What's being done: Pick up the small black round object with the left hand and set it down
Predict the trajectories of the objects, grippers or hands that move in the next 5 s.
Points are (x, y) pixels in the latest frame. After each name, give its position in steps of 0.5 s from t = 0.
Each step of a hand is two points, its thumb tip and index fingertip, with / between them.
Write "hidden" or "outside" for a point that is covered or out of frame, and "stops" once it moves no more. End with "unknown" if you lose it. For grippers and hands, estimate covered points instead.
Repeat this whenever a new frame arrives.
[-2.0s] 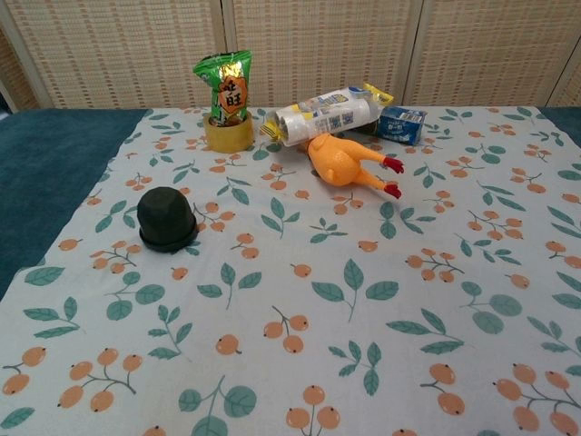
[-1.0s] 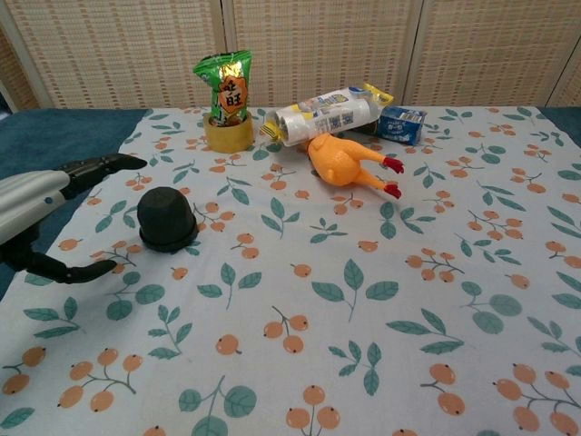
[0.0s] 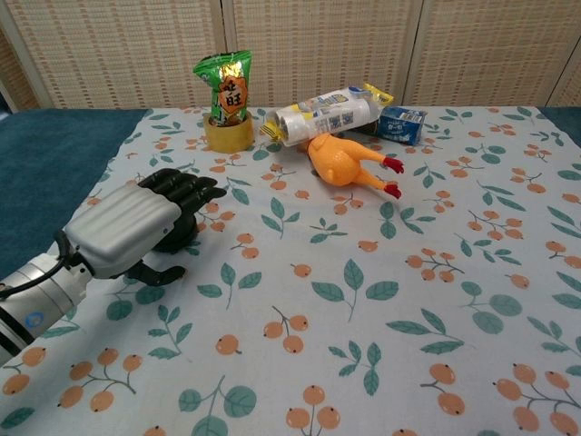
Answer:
black dice cup cover: (166, 216) (166, 216) (166, 216) (166, 215) (166, 213) (164, 209) (162, 206) (162, 199) (160, 193) (128, 160) (105, 130)
black round dice tray: (169, 232) (169, 232) (169, 232) (168, 231) (167, 227) (166, 223) (164, 219) (165, 213) (167, 207) (143, 167) (124, 134)
left robot hand: (183, 270)/(224, 193) (172, 268)/(211, 191) (165, 265)/(202, 193) (166, 258)/(201, 194) (163, 249)/(198, 190) (160, 244)/(195, 189) (159, 240)/(191, 188) (160, 235)/(191, 182) (162, 231)/(187, 172) (132, 182)/(139, 132) (102, 140)/(104, 102)

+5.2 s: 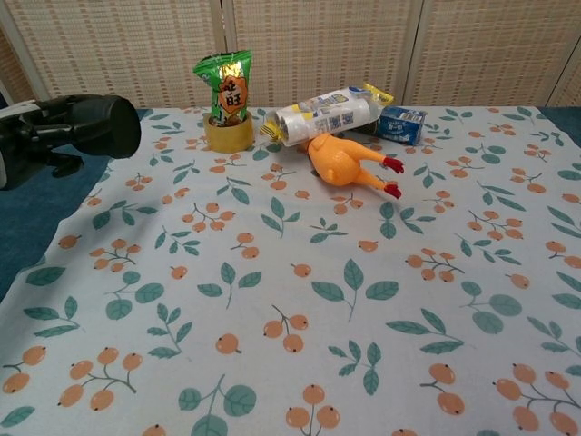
black dice cup cover: (103, 124) (98, 153) (137, 182) (151, 210) (150, 230) (153, 233) (152, 228) (151, 229) (152, 226) (153, 221) (138, 191)
black round dice tray: (123, 128) (107, 165) (141, 197) (154, 224) (153, 244) (157, 248) (156, 243) (155, 243) (156, 242) stops
left robot hand: (95, 134)/(102, 97) (99, 187)/(130, 131) (128, 220)/(172, 168) (141, 247)/(188, 193) (140, 269)/(188, 209) (143, 263)/(189, 195) (140, 248)/(179, 188) (138, 247)/(172, 203) (139, 243)/(172, 205) (142, 238)/(173, 197) (127, 205)/(153, 163)

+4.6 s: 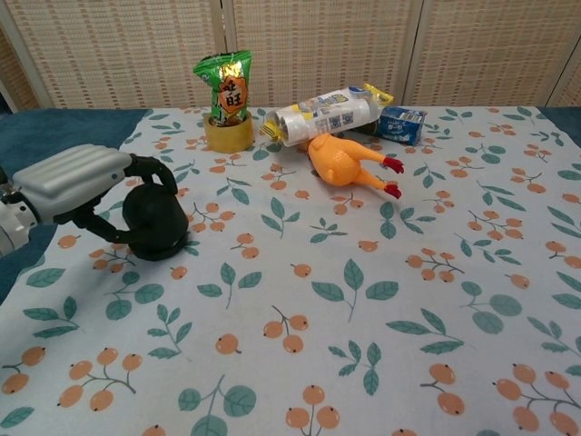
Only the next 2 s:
black dice cup cover: (155, 217) (133, 184) (82, 221) (87, 219) (92, 218)
left robot hand: (143, 233)/(174, 193) (123, 198)/(148, 156) (64, 236)/(100, 197) outside outside

